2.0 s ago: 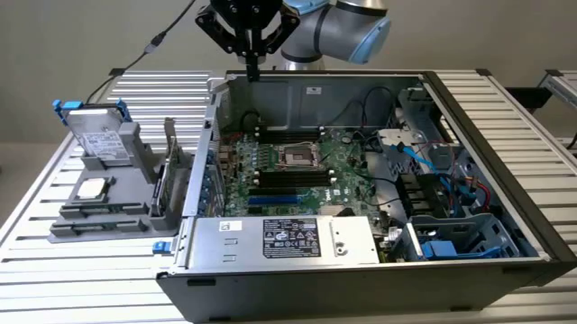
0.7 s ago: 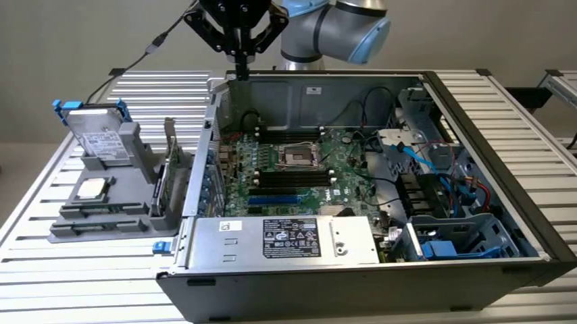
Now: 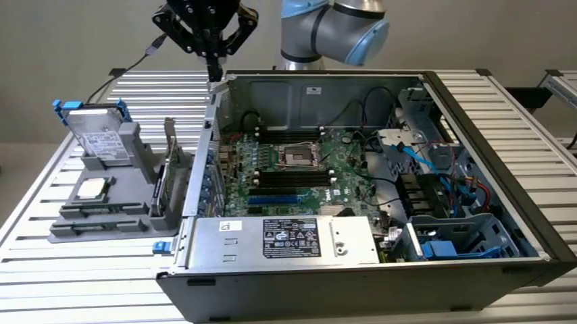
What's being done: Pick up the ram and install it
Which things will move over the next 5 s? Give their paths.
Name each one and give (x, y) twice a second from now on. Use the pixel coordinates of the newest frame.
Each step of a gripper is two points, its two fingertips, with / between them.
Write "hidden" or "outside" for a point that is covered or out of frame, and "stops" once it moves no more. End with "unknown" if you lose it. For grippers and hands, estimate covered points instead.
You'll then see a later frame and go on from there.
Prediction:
gripper: (216, 77)/(216, 77) (201, 79)/(200, 79) (185, 80)/(185, 80) (170, 82)/(170, 82) (155, 86)/(155, 86) (141, 91)/(141, 91) (128, 96)/(128, 96) (115, 101)/(114, 101) (101, 105)/(101, 105) (86, 108)/(86, 108) (77, 114)/(77, 114)

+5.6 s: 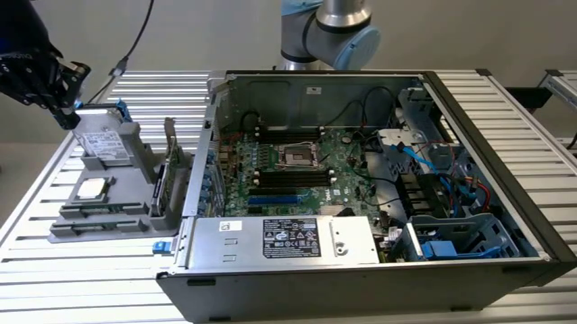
gripper: (72, 124)/(72, 124) (71, 129)/(70, 129) (70, 132)/(70, 132) (69, 133)/(69, 133) (69, 133)/(69, 133) (69, 134)/(69, 134) (68, 134)/(68, 134) stops

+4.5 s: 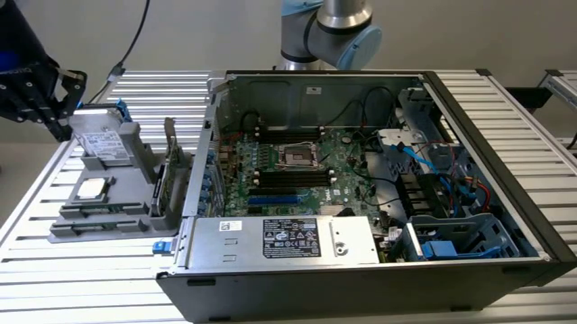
gripper: (65, 135)/(65, 135) (64, 135)/(64, 135) (63, 136)/(63, 136) (62, 137)/(62, 137) (61, 137)/(61, 137) (61, 138)/(60, 138) (60, 139)/(60, 139) (59, 140)/(59, 140) (59, 142)/(59, 142) stops

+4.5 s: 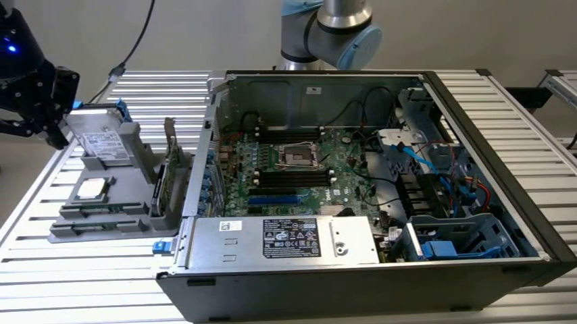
gripper: (59, 143)/(59, 143) (59, 145)/(59, 145) (59, 147)/(59, 147) (60, 150)/(60, 150) (60, 152)/(60, 152) (61, 154)/(61, 154) (61, 156)/(61, 156) (62, 154)/(60, 158) (66, 151)/(58, 164) (68, 155)/(60, 168) (70, 160)/(62, 174)

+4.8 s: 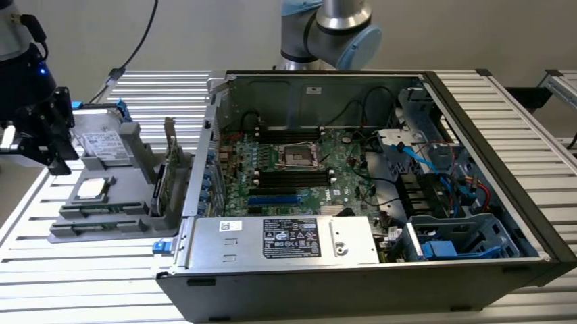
gripper: (69, 158)/(61, 171) (71, 164)/(64, 177) (73, 169)/(66, 183) (75, 175)/(68, 188) (77, 179)/(71, 193) (79, 184)/(74, 197) (81, 189)/(76, 202) (83, 195)/(77, 209) (85, 201)/(80, 215) (88, 206)/(83, 220) (92, 210)/(88, 224)

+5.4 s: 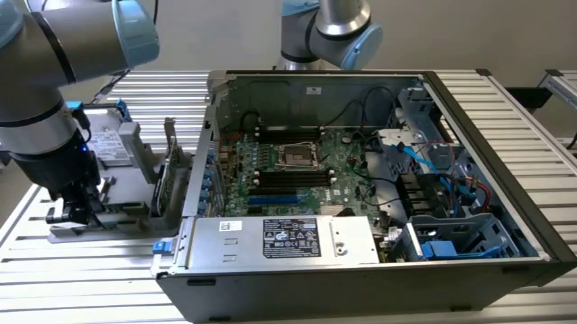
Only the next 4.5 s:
gripper: (96, 212)/(92, 226) (99, 215)/(95, 229) (102, 218)/(99, 231) (105, 220)/(102, 233) (106, 220)/(103, 234) (107, 220)/(103, 234) (107, 221)/(104, 233) (106, 226)/(105, 228) stops

